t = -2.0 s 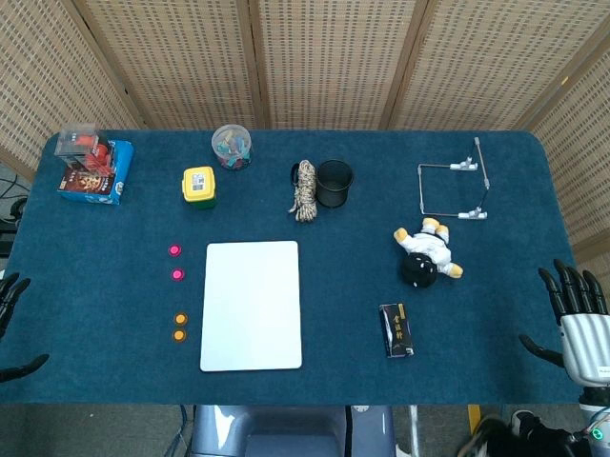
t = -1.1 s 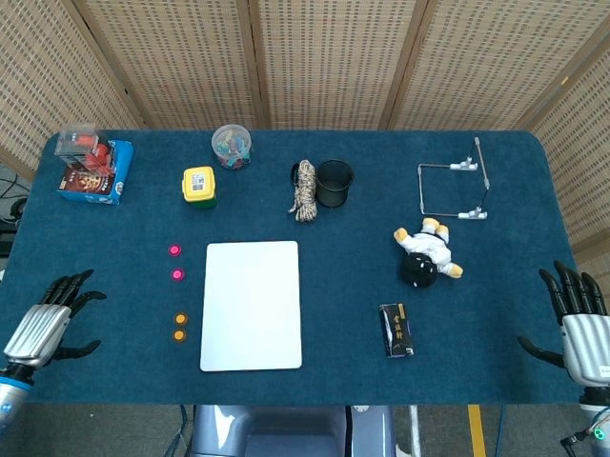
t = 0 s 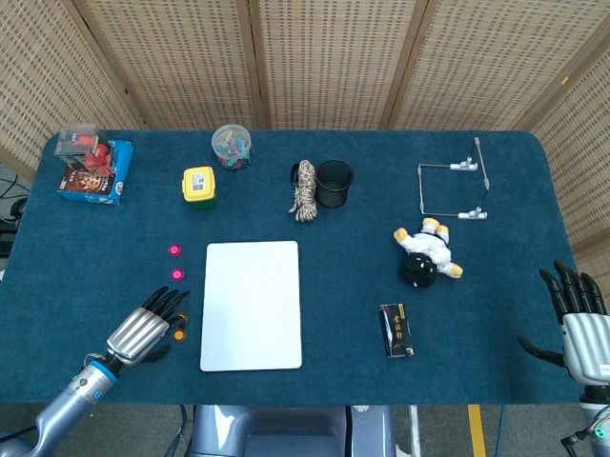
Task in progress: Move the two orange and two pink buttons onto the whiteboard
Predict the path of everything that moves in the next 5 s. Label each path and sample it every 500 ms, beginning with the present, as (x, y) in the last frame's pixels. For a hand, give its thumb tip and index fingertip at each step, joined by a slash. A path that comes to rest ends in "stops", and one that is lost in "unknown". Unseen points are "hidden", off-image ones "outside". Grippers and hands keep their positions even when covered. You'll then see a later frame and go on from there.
orange button: (179, 335) (179, 335) (177, 335) (176, 326) (206, 317) (219, 319) stops
orange button: (180, 319) (180, 319) (180, 319) (180, 319) hidden hidden (180, 319) (181, 318) (177, 317) (189, 298) (216, 295)
left robot hand: (170, 347)/(183, 325) (174, 345)/(185, 328) (175, 344)/(184, 329) (174, 335)/(182, 318) (196, 327)/(211, 300) (192, 331)/(213, 292) (180, 329)/(191, 306) (178, 327)/(185, 310) (177, 325)/(182, 311) (187, 306)/(195, 291) (213, 306)/(224, 287)

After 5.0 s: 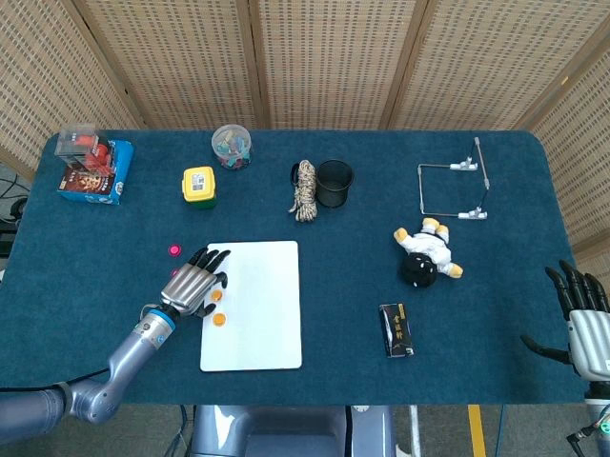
pink button: (177, 274) (177, 274) (177, 274) (177, 274) (176, 276) (185, 276) (221, 291) (245, 309) (247, 313) stops
left robot hand: (213, 306)/(224, 287) (177, 294)/(188, 267) (165, 288)/(176, 262) (169, 287)/(179, 265) (172, 286)/(179, 269) (181, 284)/(188, 269) (217, 299)/(225, 284) (240, 317)/(250, 302) (243, 321)/(252, 307) (242, 321)/(259, 293) (192, 282)/(203, 250)

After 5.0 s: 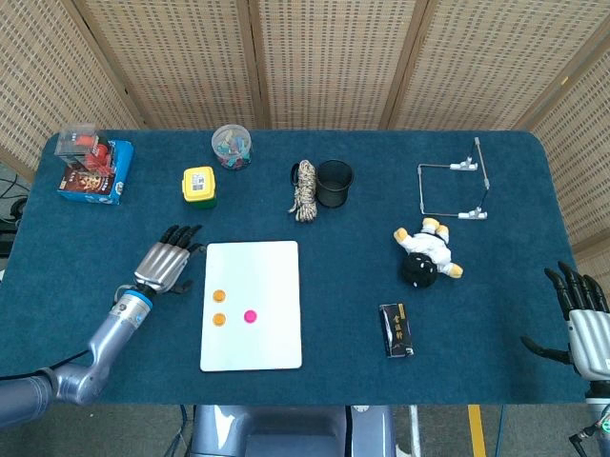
pink button: hidden (174, 250) (174, 250) (174, 250) (173, 253) (177, 249) (221, 269) (243, 289) stops
left robot hand: (192, 282)/(203, 250) (166, 266)/(175, 237) (171, 262)/(178, 240) (170, 262)/(176, 241) (172, 262)/(175, 247) (174, 258)/(179, 243) (218, 277)/(225, 262) (239, 296)/(247, 282) (241, 298)/(249, 284) (242, 299)/(249, 285) (239, 298)/(253, 264)

